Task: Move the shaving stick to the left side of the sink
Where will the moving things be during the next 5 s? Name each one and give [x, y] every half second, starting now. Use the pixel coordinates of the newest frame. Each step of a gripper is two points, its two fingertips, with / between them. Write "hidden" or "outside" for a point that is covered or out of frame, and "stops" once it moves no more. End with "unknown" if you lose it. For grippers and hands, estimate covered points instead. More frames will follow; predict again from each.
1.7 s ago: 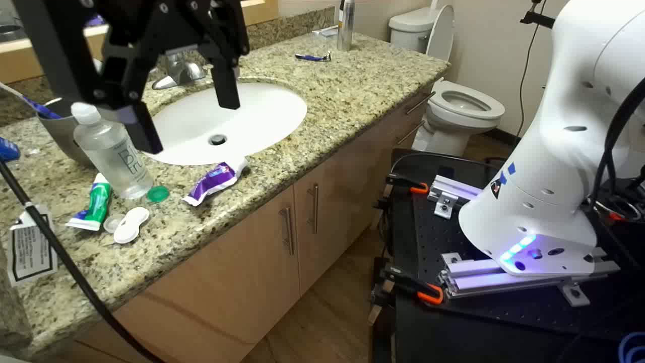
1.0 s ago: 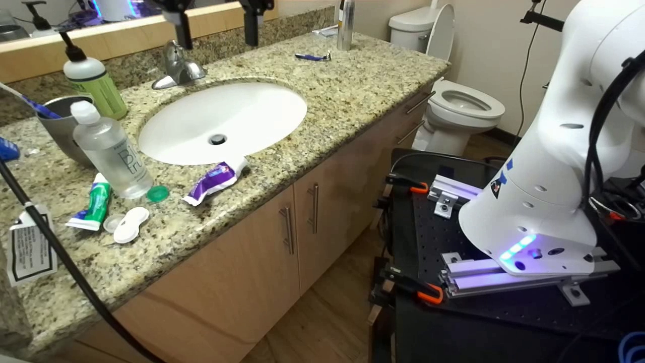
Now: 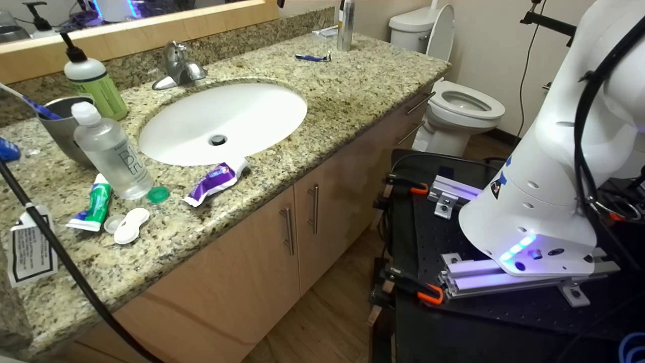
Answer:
gripper: [278, 3]/outside [299, 13]/[269, 9] [294, 9]/[265, 6] outside [312, 10]/[293, 14] [306, 20]/[294, 29] [310, 23]/[301, 36] [315, 28]/[309, 44] [312, 50]/[305, 65] [314, 49]/[305, 62] [309, 56]/[301, 66]

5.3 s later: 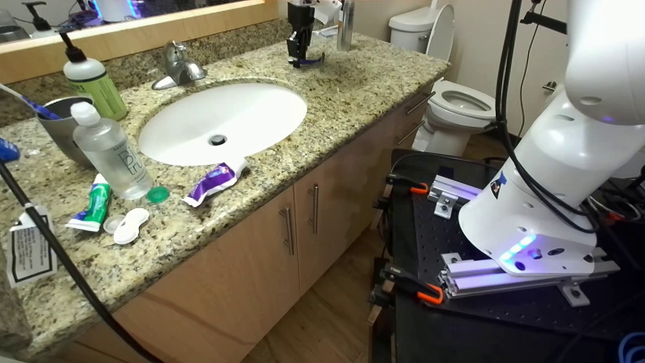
blue shaving razor: [307, 61] [305, 64] [302, 44] [308, 30] [316, 29] [309, 47] [297, 87] [242, 93] [221, 106] [196, 128] [186, 144]
gripper: [302, 61]/[297, 67] [299, 64]/[298, 66] [295, 50]/[294, 51] [302, 30]/[304, 31] [311, 32]/[315, 33] [303, 51]/[309, 52] [291, 88]/[299, 90] [241, 91]/[249, 95] [215, 105]/[222, 110] [185, 118]/[194, 123] [180, 140]/[189, 145]

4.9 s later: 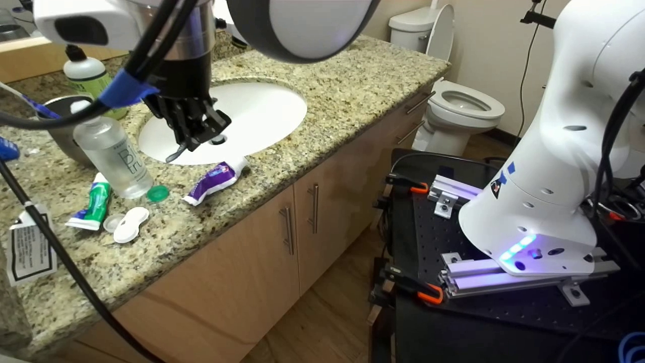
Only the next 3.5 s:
blue shaving razor: [187, 144] [182, 145] hidden hidden hidden hidden hidden [221, 150]
gripper: [181, 140]/[190, 145] [176, 141]/[185, 146] [170, 156]/[178, 160] [166, 158]/[175, 162] [159, 155]/[186, 168] [148, 155]/[198, 182] [166, 68]/[212, 101] [198, 28]/[239, 56]

